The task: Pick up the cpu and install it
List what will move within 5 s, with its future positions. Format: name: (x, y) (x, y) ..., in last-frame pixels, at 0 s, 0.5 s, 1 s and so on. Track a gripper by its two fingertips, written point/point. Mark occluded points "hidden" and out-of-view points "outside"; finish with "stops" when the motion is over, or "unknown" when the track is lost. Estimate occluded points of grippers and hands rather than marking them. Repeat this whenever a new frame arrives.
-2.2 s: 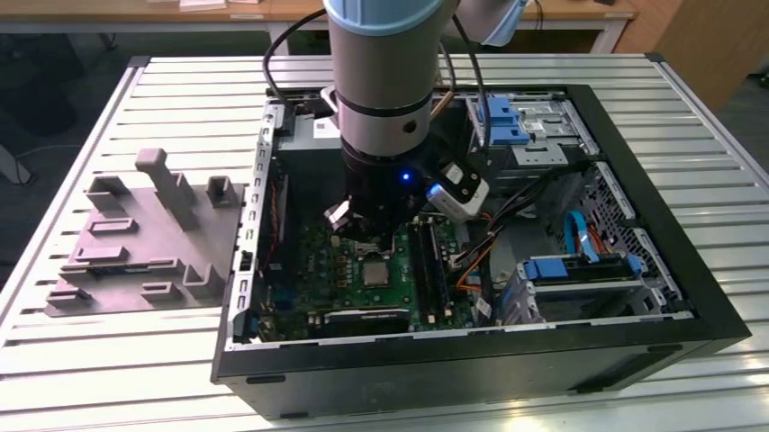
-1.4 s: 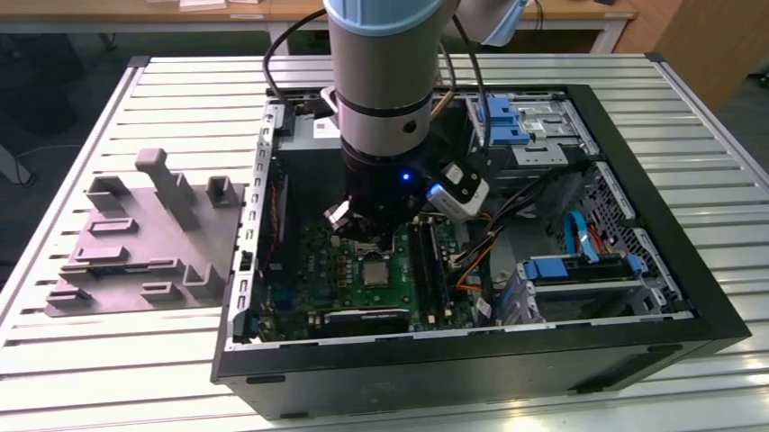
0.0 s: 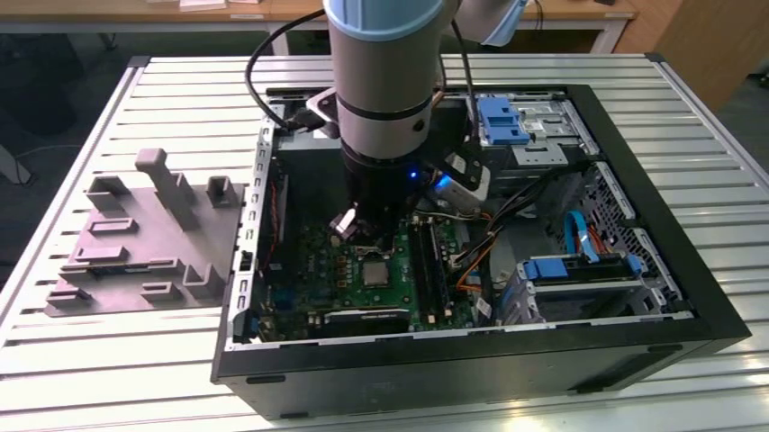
gripper: (387, 249)/(386, 249) (391, 241)/(391, 241) (394, 239)/(394, 239) (393, 241)/(392, 241) (395, 240)/(395, 240) (401, 233)/(401, 233) (402, 230)/(402, 230) (404, 230)/(403, 230) (406, 224)/(405, 224) (407, 220)/(407, 220) (408, 217)/(408, 217)

